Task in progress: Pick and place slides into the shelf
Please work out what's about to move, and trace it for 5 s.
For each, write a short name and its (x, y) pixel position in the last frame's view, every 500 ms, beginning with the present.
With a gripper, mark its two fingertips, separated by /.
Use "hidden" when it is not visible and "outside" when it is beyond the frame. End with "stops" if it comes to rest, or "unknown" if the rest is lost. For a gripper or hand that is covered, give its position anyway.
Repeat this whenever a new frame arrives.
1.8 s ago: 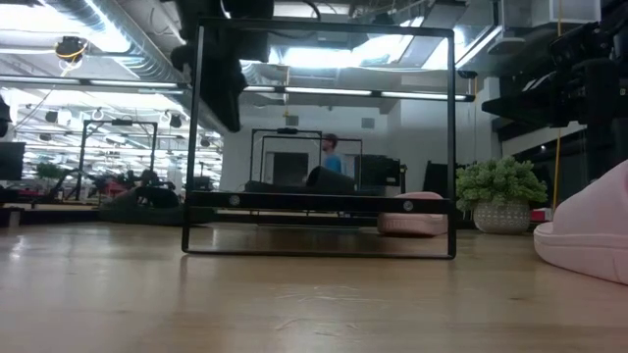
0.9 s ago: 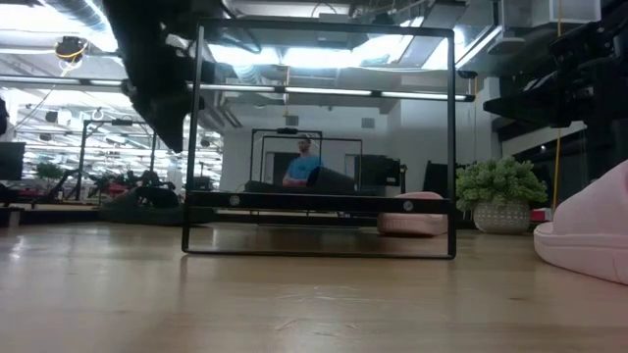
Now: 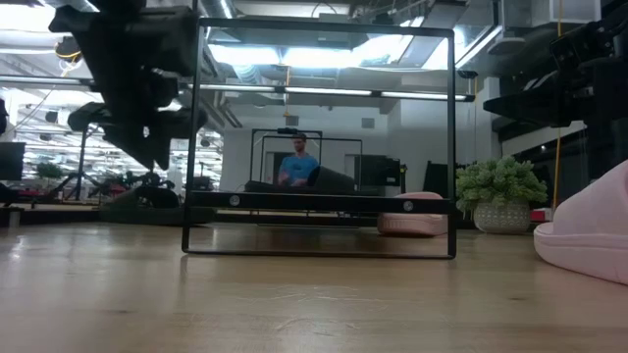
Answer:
robot's left gripper: (154, 166)/(165, 168) (157, 160)/(168, 162) (157, 163)/(168, 164) (153, 158)/(172, 161) (154, 157)/(174, 160) (139, 164)/(161, 169) (131, 175)/(151, 184) (134, 175)/(154, 184) (135, 171)/(155, 180) (148, 177)/(166, 186) (143, 180)/(160, 190)

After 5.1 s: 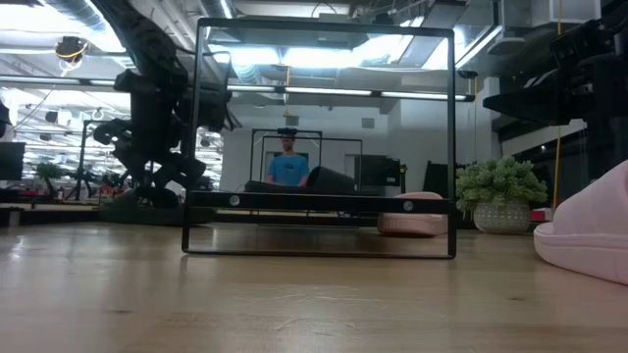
black slide sandal: (154, 208) (154, 208) (154, 208) (156, 205) (163, 194) (174, 162) (200, 124) (225, 80) (240, 45) (257, 66) (276, 95)
robot's left gripper: (142, 180)/(159, 190) (140, 182)/(157, 192) (144, 186)/(153, 191) (149, 188)/(150, 188) (149, 177)/(149, 177) (158, 143)/(158, 143) (180, 114)/(180, 114) (235, 69)/(235, 69) (256, 18)/(256, 18) (272, 33)/(272, 33) (297, 81)/(297, 81)

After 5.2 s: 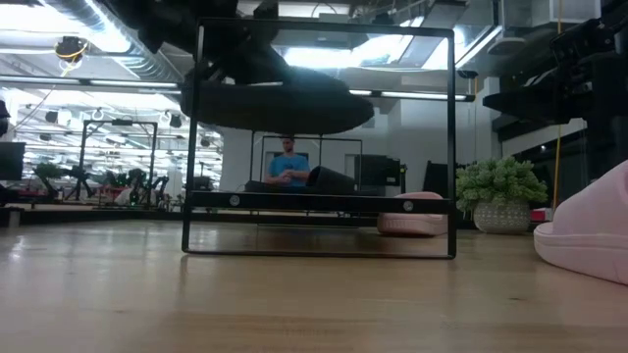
black slide sandal: (281, 102) (294, 110) (315, 127) (317, 134) (319, 152) (318, 168) (316, 172) stops
robot's left gripper: (294, 76)/(294, 76) (304, 89)/(304, 89) (328, 105)/(328, 105) (328, 110)/(328, 110) (329, 128)/(329, 128) (329, 145)/(329, 145) (327, 147)/(327, 147) (324, 148)/(324, 148) stops

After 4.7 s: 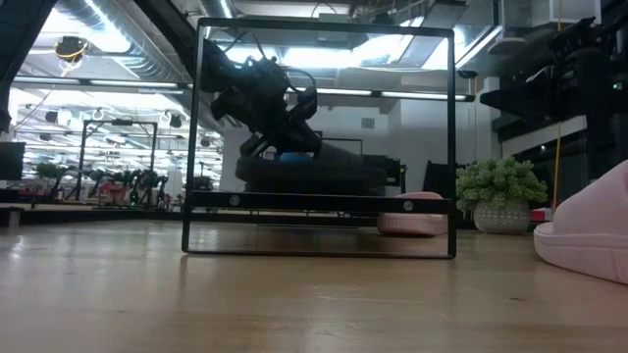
robot's left gripper: (323, 147)/(322, 148) (326, 151)/(324, 153) (329, 157)/(327, 159) (329, 157)/(327, 159) (329, 158)/(327, 160) (330, 159)/(324, 165) (331, 158)/(322, 167) (330, 157)/(322, 166) (321, 139)/(312, 147) (323, 109)/(315, 116) (330, 101)/(322, 107)

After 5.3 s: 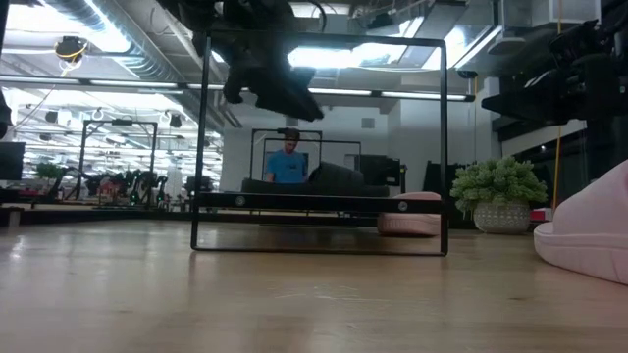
robot's left gripper: (321, 117)/(312, 119) (307, 132)/(306, 132) (293, 161)/(293, 161) (288, 179)/(288, 179) (282, 192)/(282, 192) (280, 193)/(280, 193) (294, 146)/(294, 146) (281, 113)/(281, 113) (272, 99)/(272, 99) (266, 107)/(266, 107) (264, 108)/(264, 108)
robot's right gripper: (485, 107)/(484, 107) (485, 110)/(484, 111) (485, 110)/(484, 111) (485, 110)/(484, 111) (485, 110)/(484, 111) (485, 110)/(484, 111) (485, 110)/(484, 111) (485, 110)/(484, 110) (485, 110)/(484, 110) (483, 110)/(483, 110) (479, 81)/(479, 81)

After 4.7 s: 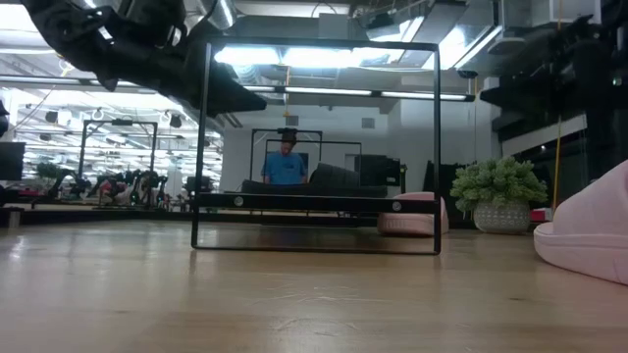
robot's right gripper: (482, 99)/(482, 99) (471, 84)/(471, 84) (457, 75)/(457, 75) (438, 65)/(438, 66) (419, 111)/(419, 111) (405, 135)/(405, 135) (403, 155)/(403, 156) (407, 152)/(409, 158) (409, 157)/(410, 163) (421, 185)/(422, 191) (420, 189)/(422, 195)

